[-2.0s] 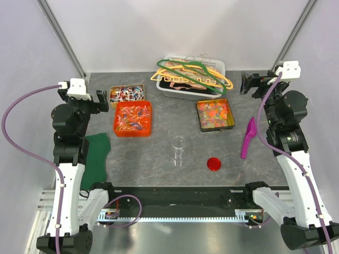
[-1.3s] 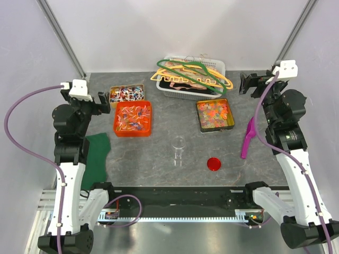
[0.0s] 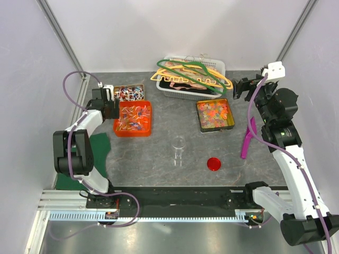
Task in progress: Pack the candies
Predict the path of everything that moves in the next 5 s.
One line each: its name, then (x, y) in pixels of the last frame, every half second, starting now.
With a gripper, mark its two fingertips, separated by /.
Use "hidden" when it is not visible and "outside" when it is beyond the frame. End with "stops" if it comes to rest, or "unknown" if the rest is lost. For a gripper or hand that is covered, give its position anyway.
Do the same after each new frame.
orange candy tray: (133, 119) (133, 119) (138, 120) (152, 119) (165, 116) (174, 112) (178, 112) (191, 117) (194, 118) stops
square tin of gummy candies: (215, 115) (215, 115) (215, 115) (215, 115) (215, 115) (215, 115) (217, 116) (229, 120) (231, 120) stops
purple plastic scoop: (249, 137) (249, 137) (249, 137) (249, 137) (249, 137) (249, 137) (249, 137) (249, 137) (253, 138) (257, 140) (260, 141)
robot's left gripper: (104, 114)/(117, 115) (111, 119)/(118, 120) (121, 120)/(121, 120) (140, 116)/(140, 116) (150, 115)/(150, 115) (159, 111)/(159, 111) (163, 111)/(163, 111) (177, 116)/(178, 116) (177, 118)/(186, 120) (170, 115)/(181, 116) (169, 103)/(180, 105)
robot's right gripper: (234, 79)/(256, 75) (233, 80)/(255, 76) (233, 81)/(255, 76) (233, 81)/(255, 76) (232, 81)/(253, 76) (230, 82)/(251, 76) (226, 83)/(248, 77) stops

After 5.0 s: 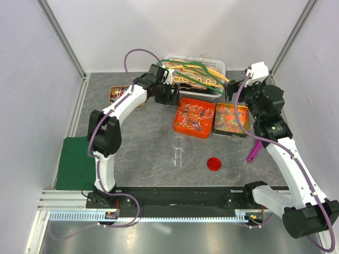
gold rectangular lollipop tin: (127, 96) (127, 96) (127, 96) (127, 96) (127, 96) (127, 96) (128, 99) (129, 109) (129, 118) stops
purple plastic scoop: (261, 141) (256, 139) (254, 139) (256, 140) stops
robot's left gripper: (168, 104)/(180, 106) (144, 90)/(157, 91) (121, 93)/(135, 94) (122, 100)/(133, 101) (124, 98)/(134, 101) (128, 101)/(135, 106) (132, 104)/(136, 108) (132, 116)/(137, 120) (132, 126)/(137, 130) (131, 110)/(140, 119) (127, 106)/(137, 118)
robot's right gripper: (225, 84)/(246, 77) (227, 83)/(248, 77) (228, 81)/(250, 76) (228, 82)/(250, 76) (227, 82)/(248, 76) (226, 82)/(247, 76) (226, 82)/(247, 76) (226, 82)/(247, 77) (226, 82)/(247, 77) (239, 83)/(262, 79) (283, 120)/(303, 123)

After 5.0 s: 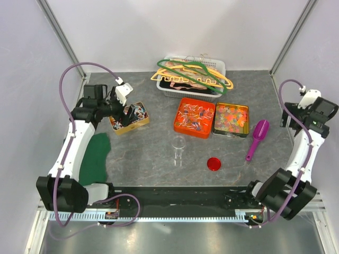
purple plastic scoop: (257, 139) (257, 139) (257, 139) (257, 139) (257, 139) (256, 139) (256, 139) (257, 136) (254, 118) (229, 118) (209, 122)
robot's left gripper: (127, 106)/(137, 118) (125, 109)/(136, 120) (124, 110)/(136, 120) (125, 113)/(137, 122) (126, 113)/(138, 122) (126, 113)/(138, 122) (127, 114)/(138, 122) (128, 112)/(139, 122) (145, 109)/(153, 123) (160, 111)/(166, 127) (170, 112)/(175, 123)
robot's right gripper: (283, 121)/(303, 123) (267, 132)/(283, 133) (262, 127)/(275, 128) (261, 128)/(273, 129) (261, 132)/(272, 133) (259, 135)/(269, 136) (262, 135)/(264, 135) (263, 133)/(263, 133) (266, 102)/(266, 102) (223, 108)/(223, 108) (204, 109)/(204, 109)

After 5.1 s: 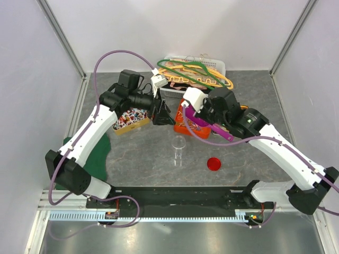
purple plastic scoop: (206, 122) (198, 127) (192, 129) (190, 130) (189, 129) (185, 121) (183, 120) (180, 118) stops
robot's left gripper: (171, 112)/(176, 123) (173, 111)/(177, 120) (175, 115)/(176, 118) (176, 116)/(176, 116) (174, 118)/(174, 118) (171, 113)/(171, 114) (168, 111)/(168, 111) stops
robot's right gripper: (201, 110)/(201, 110) (192, 115)/(192, 115) (183, 117)/(183, 117) (184, 114)/(184, 114) (180, 117)/(187, 102) (192, 127)/(198, 110) (186, 132)/(191, 117) (181, 128)/(185, 117) (182, 123)/(185, 117) stops

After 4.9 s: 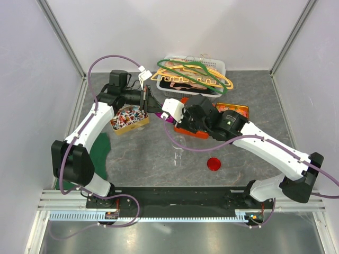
purple plastic scoop: (179, 118) (178, 116) (178, 114) stops
robot's left gripper: (166, 112)/(166, 112) (166, 110)/(167, 113) (158, 105)/(161, 107) (157, 103)/(160, 105) (154, 97)/(159, 99) (125, 80)/(138, 86) (106, 109)/(120, 111) (100, 125)/(113, 125) (107, 125)/(110, 125) (107, 121)/(108, 121) (109, 118)/(109, 118)
robot's right gripper: (182, 123)/(184, 117) (179, 118)/(181, 113) (180, 118)/(182, 112) (180, 118)/(183, 112) stops

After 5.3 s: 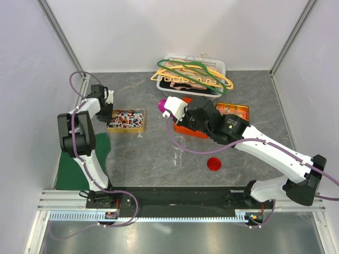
gold rectangular lollipop tin: (126, 121) (128, 122) (135, 121) (145, 118) (140, 126) (139, 130) (140, 131) stops
purple plastic scoop: (179, 113) (178, 113) (174, 115) (169, 120) (165, 119) (158, 125) (156, 126) (155, 127) (154, 128) hidden hidden
robot's left gripper: (110, 123)/(111, 123) (111, 122)/(111, 122) (118, 118)/(118, 118) (130, 113)/(130, 113) (125, 122)/(125, 122) (125, 125)/(125, 125) (126, 127)/(126, 127) (126, 127)/(126, 127) (126, 129)/(126, 129) stops
robot's right gripper: (183, 118)/(185, 113) (183, 118)/(185, 113) (176, 117)/(178, 111) (171, 122)/(171, 117) (166, 121)/(165, 117) (163, 128)/(162, 123) (164, 129)/(162, 125) (160, 128)/(158, 124) (159, 129)/(157, 125) (160, 132)/(158, 128) (160, 134)/(158, 129)

